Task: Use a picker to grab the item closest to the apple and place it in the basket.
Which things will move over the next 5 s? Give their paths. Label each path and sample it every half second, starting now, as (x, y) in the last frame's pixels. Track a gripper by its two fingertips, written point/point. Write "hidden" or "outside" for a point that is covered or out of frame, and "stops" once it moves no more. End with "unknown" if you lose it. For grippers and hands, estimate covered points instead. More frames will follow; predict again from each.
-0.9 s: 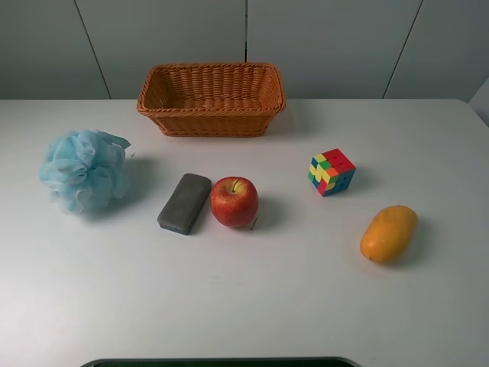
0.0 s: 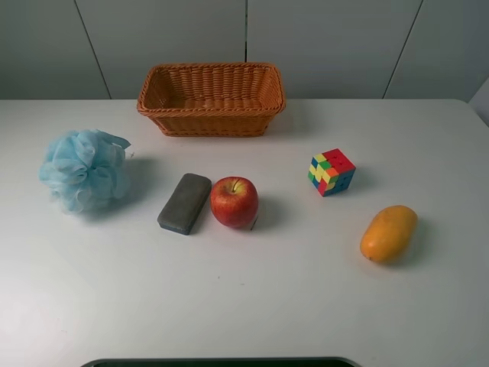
gray and blue board eraser: (185, 203) (185, 203) (185, 203) (185, 203) (185, 203) (185, 203) (183, 203) (180, 202) (178, 202) (175, 150) (171, 93)
black robot gripper: outside outside (0, 127)/(2, 131) (50, 157)/(78, 161) (111, 192)/(166, 195) (143, 199)/(192, 198) (149, 201)/(194, 201) (154, 203)/(194, 204) (159, 205)/(194, 208) (154, 154)/(191, 158) (148, 98)/(188, 104)

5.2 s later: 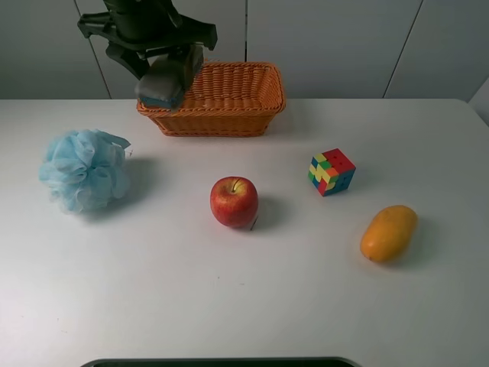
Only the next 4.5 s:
gray and blue board eraser: (170, 75) (179, 62) (205, 79) (214, 90) (216, 103) stops
black robot gripper: (147, 80)/(186, 86) (158, 66)/(192, 70) (188, 81)/(218, 84) (196, 89)/(226, 91) (192, 90)/(230, 93) outside outside outside outside outside

